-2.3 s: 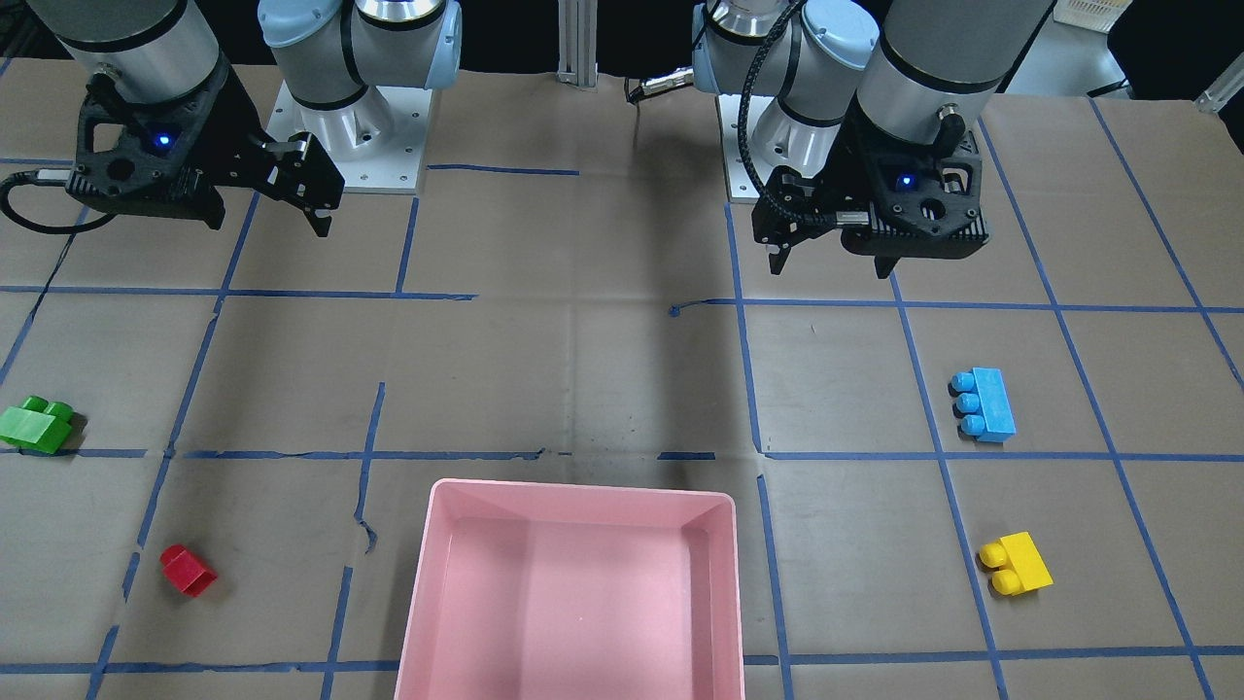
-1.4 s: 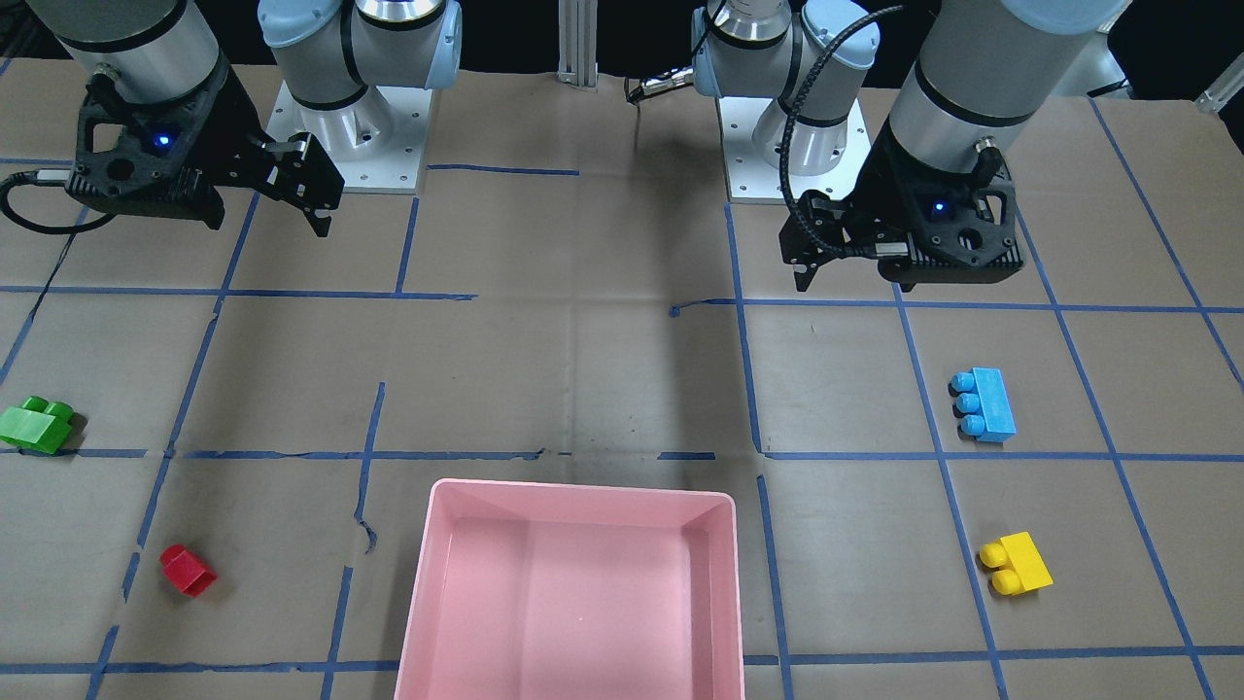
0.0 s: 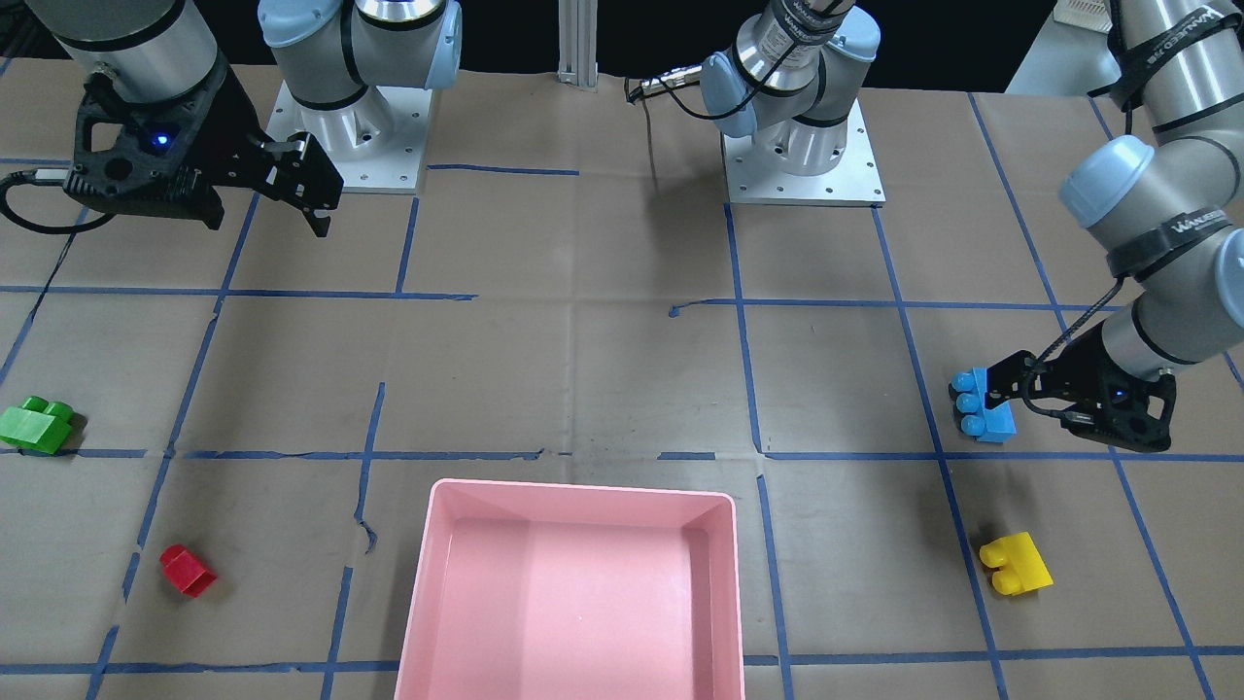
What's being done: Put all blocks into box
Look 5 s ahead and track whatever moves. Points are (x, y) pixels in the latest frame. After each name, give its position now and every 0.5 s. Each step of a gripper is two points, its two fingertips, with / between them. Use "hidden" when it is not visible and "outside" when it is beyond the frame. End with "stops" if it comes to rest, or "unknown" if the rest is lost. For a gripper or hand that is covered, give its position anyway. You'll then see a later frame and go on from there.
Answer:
blue block: (984, 404) (986, 408) (989, 412) (996, 417) (1001, 424) (994, 428) (987, 430) (987, 432) (985, 435) (871, 493) (757, 551)
robot's left gripper: (1054, 419)/(985, 402) (1017, 420)/(954, 403) (1005, 418)/(949, 403) (1003, 421)/(961, 410) (1010, 429)/(964, 417) (996, 435)/(948, 424) (996, 438)/(947, 426) (997, 438)/(947, 427) (994, 443)/(944, 432) (952, 473)/(897, 468) (796, 545)/(736, 539)
robot's right gripper: (324, 231)/(226, 223) (324, 231)/(227, 224) (325, 233)/(228, 227) (315, 248)/(216, 247) (134, 278)/(35, 281) outside outside (28, 410)/outside (65, 418)/(7, 394) (66, 433)/(5, 413) (53, 437)/(7, 422)

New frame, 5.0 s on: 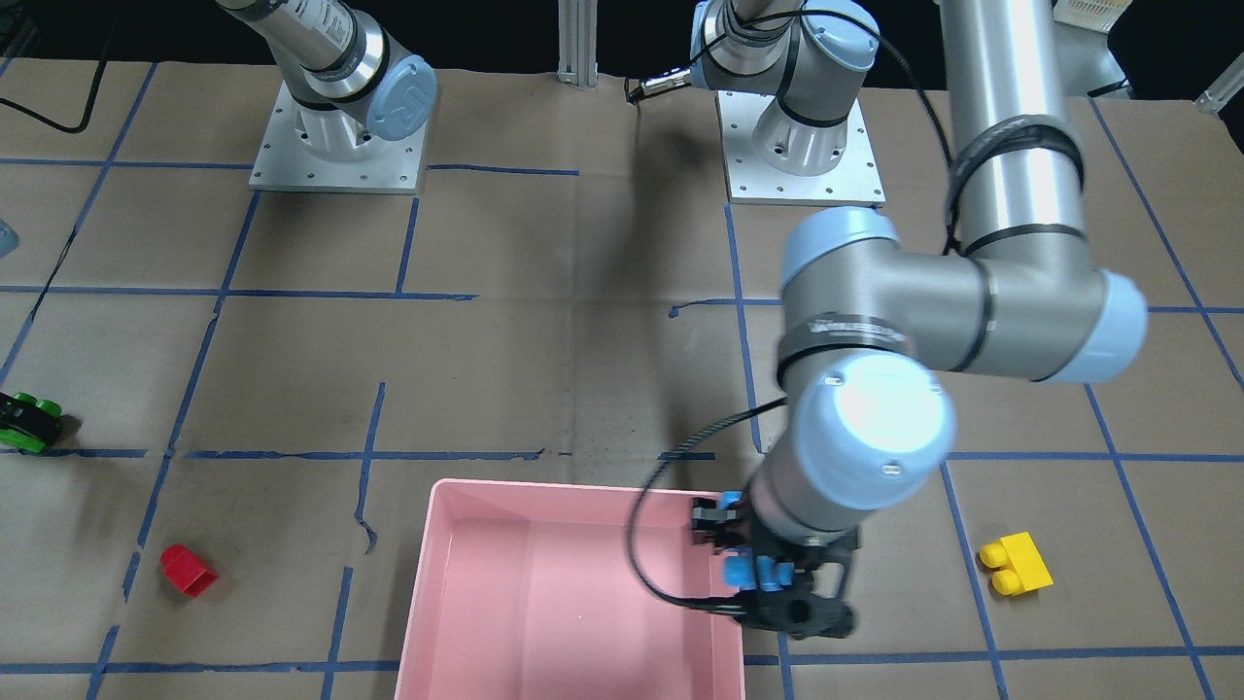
blue block: (750, 554) (686, 579) (621, 605) stops
green block: (27, 424) (21, 429) (14, 435) (212, 512) (428, 595) (483, 615) (508, 623) (531, 630) stops
yellow block: (1015, 564) (1015, 564) (1015, 564) (1015, 564) (1015, 564) (1017, 566) (1020, 569) (1020, 572) (983, 573) (904, 577) (738, 588)
robot's left gripper: (784, 548)/(724, 542) (665, 598)/(599, 587) (744, 596)/(655, 587) (922, 548)/(837, 545) (1021, 523)/(945, 520) (1045, 552)/(974, 554) (1036, 566)/(968, 568) (1033, 564)/(982, 565) (1028, 564)/(978, 562) (929, 576)/(872, 563) (769, 603)/(710, 584)
robot's right gripper: (51, 437)/(5, 422) outside (44, 439)/outside (262, 481)/(187, 486) (467, 583)/(397, 588) (549, 615)/(472, 619) (545, 601)/(453, 605) (385, 568)/(282, 569) (190, 494)/(74, 517) (118, 452)/(9, 503) (170, 496)/(81, 546)

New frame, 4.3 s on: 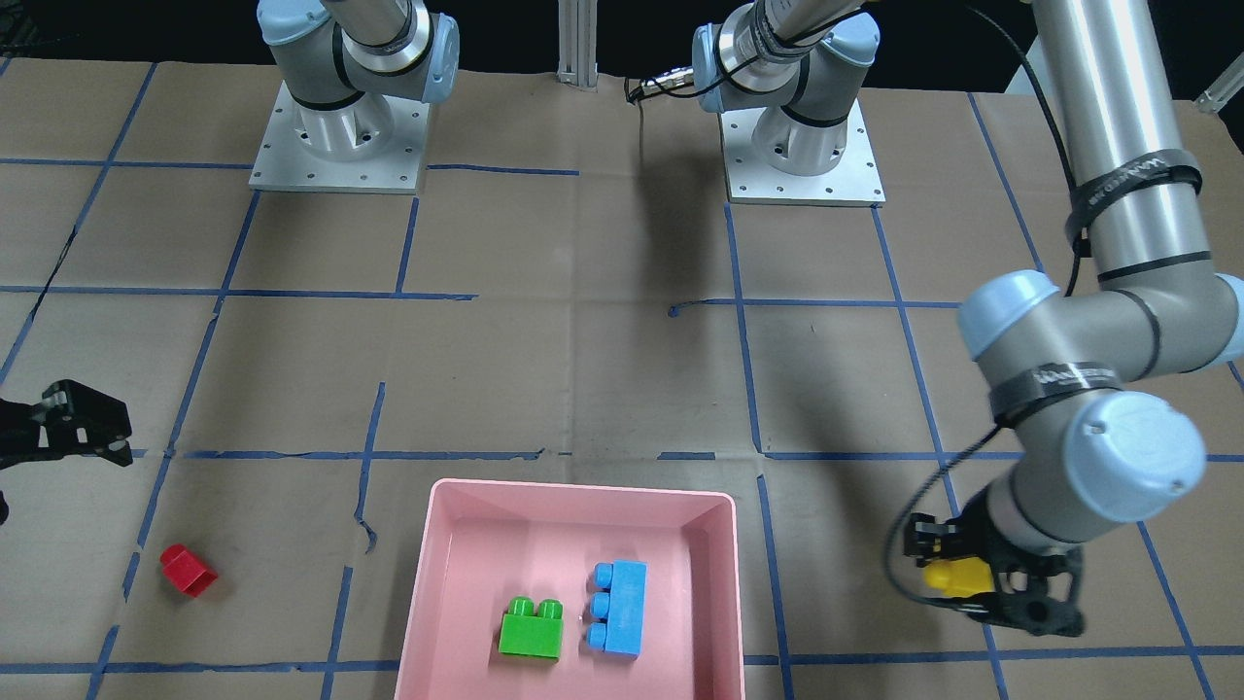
yellow block: (958, 574) (793, 585) (666, 594) (649, 596) (633, 599) (618, 601) stops
red block: (187, 570) (187, 570) (186, 571) (182, 575) (178, 580) (178, 584) (199, 586) (254, 585) (356, 579) (458, 574) (458, 576)
robot's left gripper: (972, 567)/(918, 559) (824, 596)/(765, 577) (675, 601)/(620, 584) (680, 586)/(599, 560) (764, 498)/(674, 478) (832, 401)/(738, 387) (861, 361)/(762, 349) (866, 351)/(766, 339) (863, 337)/(764, 325) (854, 323)/(757, 311) (853, 322)/(756, 309)
robot's right gripper: (128, 458)/(13, 503) (148, 475)/(54, 527) (197, 523)/(115, 570) (217, 532)/(142, 578) (203, 549)/(167, 571) (178, 564)/(147, 581) (154, 566)/(117, 577) (330, 553)/(292, 556) (495, 547)/(462, 545) (533, 549)/(461, 544) (514, 532)/(425, 524)

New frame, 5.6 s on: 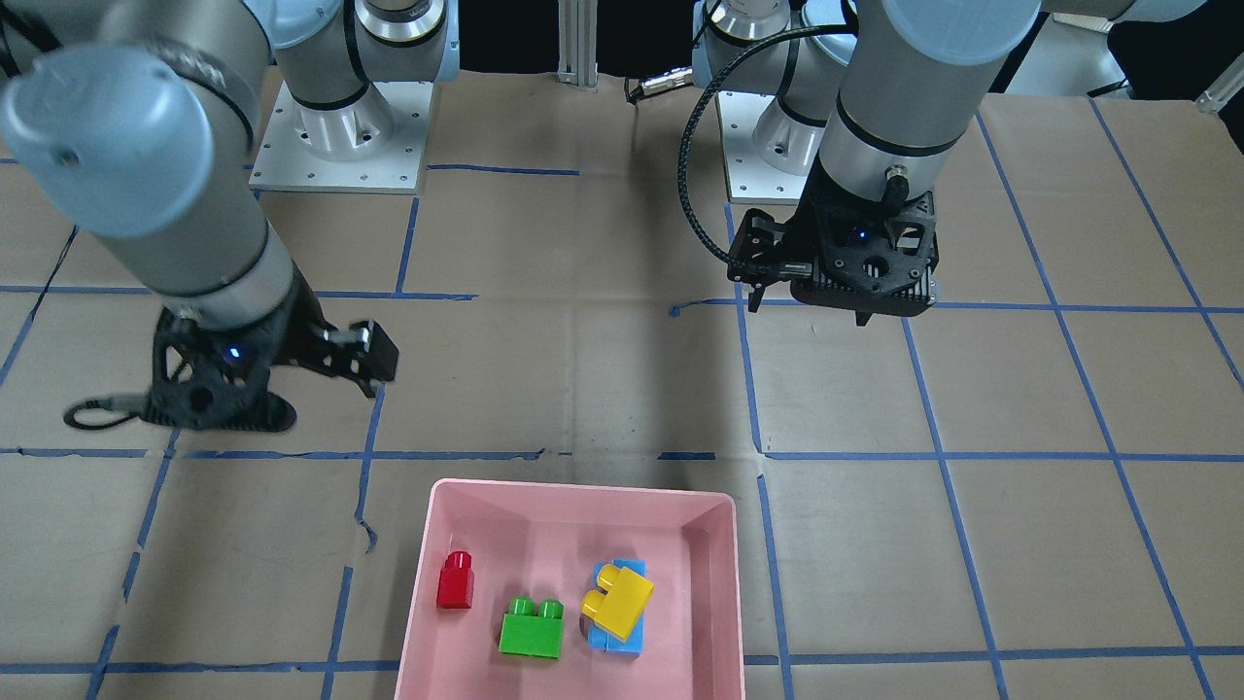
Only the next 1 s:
robot's right gripper: (377, 394)/(278, 388) (329, 270)/(231, 261) (327, 256)/(229, 247)

